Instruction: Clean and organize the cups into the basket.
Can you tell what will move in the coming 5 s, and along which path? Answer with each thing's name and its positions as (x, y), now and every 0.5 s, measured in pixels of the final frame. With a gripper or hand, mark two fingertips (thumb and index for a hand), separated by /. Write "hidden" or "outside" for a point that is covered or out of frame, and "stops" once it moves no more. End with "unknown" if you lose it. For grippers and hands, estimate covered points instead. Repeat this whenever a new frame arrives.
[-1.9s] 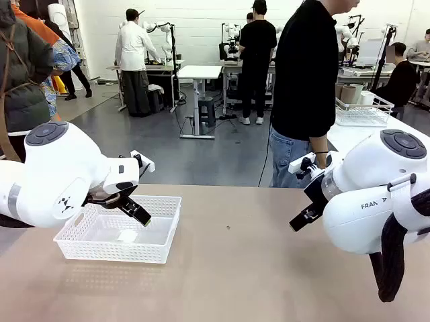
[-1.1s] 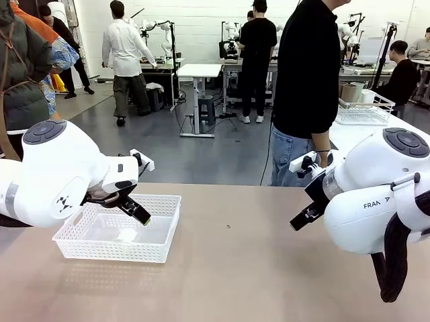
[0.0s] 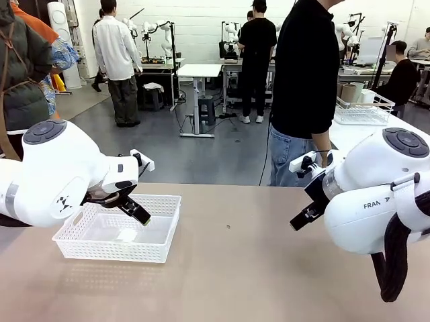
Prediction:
brown cup: (348, 93) (348, 93) hidden hidden (363, 72) hidden hidden hidden hidden hidden hidden
hand on the left: (332, 170)/(328, 178) (332, 167)/(322, 178) (348, 109)/(348, 110) outside (383, 68)/(391, 75) (380, 67)/(390, 73) (376, 66)/(388, 70) (374, 68)/(384, 73) (364, 65)/(370, 70) (361, 67)/(367, 71) (367, 75)/(375, 78)
hand on the right: outside outside outside outside (357, 70)/(365, 64) (355, 70)/(363, 65) (352, 70)/(359, 68) (350, 73)/(357, 72) outside outside outside
robot's left gripper: (145, 222)/(125, 207) (125, 211)/(107, 186) (109, 210)/(91, 183) (115, 209)/(97, 186) (90, 176)/(83, 183) (52, 169)/(44, 192) outside outside outside stops
robot's right gripper: (317, 210)/(294, 225) (333, 182)/(310, 204) (357, 177)/(334, 204) (345, 188)/(323, 206) (359, 183)/(358, 175) (386, 184)/(401, 156) (427, 201)/outside outside outside stops

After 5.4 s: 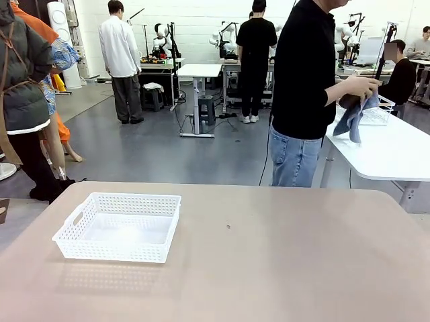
brown cup: (352, 98) (370, 137) (334, 209) (319, 229) stops
hand on the left: (372, 81)/(381, 83) (365, 129)/(393, 123) (320, 198)/(339, 198) (295, 195)/(308, 209) (325, 129)/(334, 138) (345, 82)/(350, 87) (339, 82)/(344, 87) (347, 79)/(352, 84) (356, 77)/(361, 82) (358, 75)/(363, 79) (356, 73)/(360, 78)
hand on the right: outside (359, 94)/(366, 101) (359, 95)/(365, 104) (359, 95)/(365, 104) (351, 86)/(358, 91) (339, 80)/(345, 82) (329, 79)/(335, 82) outside outside outside outside
robot's left gripper: outside outside outside outside outside (26, 171)/(6, 177) (47, 193)/(19, 192) (72, 203)/(45, 202) (78, 218)/(51, 215) stops
robot's right gripper: outside outside outside outside outside (417, 215)/(424, 211) (404, 221)/(406, 224) (405, 219)/(408, 222) (405, 219)/(408, 222) (386, 219)/(394, 231) (366, 223)/(373, 235)

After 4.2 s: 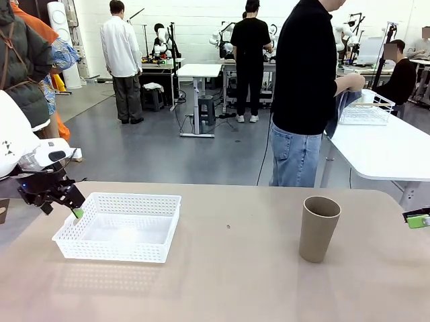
hand on the left: (359, 76)/(364, 80) (357, 74)/(361, 79) (355, 73)/(359, 77) (354, 68)/(362, 72) (355, 63)/(366, 66) (355, 62)/(367, 66) (356, 63)/(365, 64) (357, 65)/(368, 68) (359, 64)/(368, 69) (354, 65)/(368, 69) (357, 66)/(369, 72)
robot's left gripper: (78, 217)/(51, 214) (78, 216)/(51, 213) (78, 216)/(51, 213) (78, 216)/(51, 213) (78, 216)/(51, 213) (76, 222)/(50, 217) (76, 234)/(50, 227) (77, 237)/(52, 230) (78, 240)/(53, 233) stops
robot's right gripper: (404, 219)/(407, 223) (372, 223)/(381, 236) (362, 222)/(369, 234) (346, 220)/(353, 236) (348, 220)/(355, 235) (342, 217)/(351, 235) (335, 219)/(347, 242) (329, 224)/(342, 247) (317, 228)/(328, 249) (308, 227)/(319, 248) (302, 228)/(313, 249)

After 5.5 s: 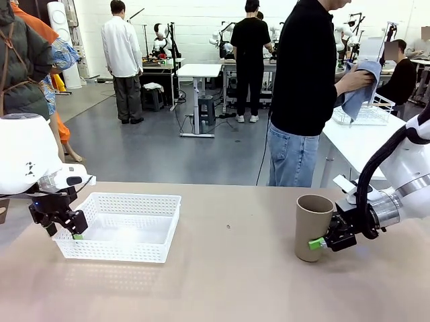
white perforated basket: (121, 228) (121, 229) (120, 232) (122, 233) (138, 232) (165, 229) (191, 226) (212, 225) (219, 229) stops
brown cup: (313, 228) (313, 228) (314, 227) (316, 225) (321, 209) (328, 185) (333, 165) (334, 164) (334, 164) (326, 162) (290, 169)
hand on the left: (356, 66)/(369, 72) (354, 62)/(367, 70) (352, 65)/(366, 70) (347, 65)/(361, 69) (346, 66)/(360, 68) (348, 65)/(361, 68) (350, 65)/(364, 67) (354, 66)/(371, 68) (356, 66)/(373, 68) (351, 65)/(367, 65) outside
robot's left gripper: (69, 243)/(63, 241) (66, 244)/(65, 244) (66, 244)/(65, 244) (66, 245)/(65, 244) (82, 243)/(80, 243) (110, 241)/(108, 241) (137, 242)/(136, 242) (160, 239)/(158, 239) (166, 241)/(165, 240) stops
robot's right gripper: (299, 236)/(302, 240) (300, 233)/(305, 242) (300, 232)/(306, 243) (301, 228)/(310, 245) (309, 194)/(317, 211) (320, 158)/(325, 174) (317, 169)/(323, 185) (317, 168)/(323, 184) (317, 168)/(323, 184) (314, 167)/(320, 184) (274, 160)/(276, 174)

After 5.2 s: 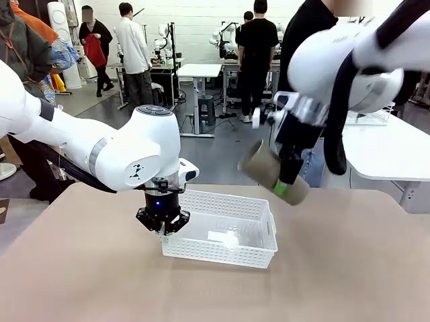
brown cup: (273, 173) (270, 187) (267, 202) (260, 205) (241, 212) (237, 219) (237, 225) (236, 230) (236, 235) stops
robot's right gripper: (276, 179)/(276, 192) (269, 209)/(273, 223) (270, 209)/(273, 223) (264, 208)/(268, 223) (245, 215)/(249, 229) (241, 223)/(246, 236) (240, 233)/(246, 243) (237, 235)/(245, 246) (237, 233)/(245, 243) (256, 200)/(263, 215) (295, 184)/(304, 209)

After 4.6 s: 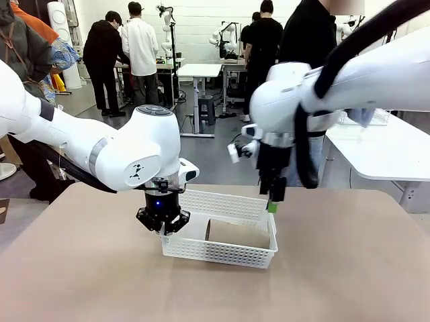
brown cup: hidden hidden (351, 78) (352, 88) (354, 88) (358, 149) (343, 219) (341, 234) stops
hand on the left: outside (361, 72)/(366, 78) (376, 75)/(382, 81) (370, 71)/(379, 76) (372, 74)/(381, 77) (352, 143)/(372, 149) (324, 210)/(338, 208) (348, 188)/(370, 187) (355, 82)/(360, 88) (344, 79)/(350, 84) (338, 76)/(345, 81)
hand on the right: outside (343, 78)/(349, 81) (342, 78)/(347, 83) outside (347, 79)/(353, 84) (359, 81)/(364, 85) (362, 83)/(367, 86) (360, 82)/(364, 86) (349, 77)/(355, 78) (339, 73)/(346, 74) (334, 70)/(340, 70)
robot's right gripper: (264, 195)/(271, 212) (299, 182)/(309, 210) (338, 182)/(350, 215) (385, 204)/(400, 237) (402, 211)/(416, 246) (399, 211)/(413, 245) (399, 211)/(413, 245) (399, 210)/(413, 245) (399, 210)/(413, 245) (385, 225)/(399, 257) (380, 230)/(394, 259)

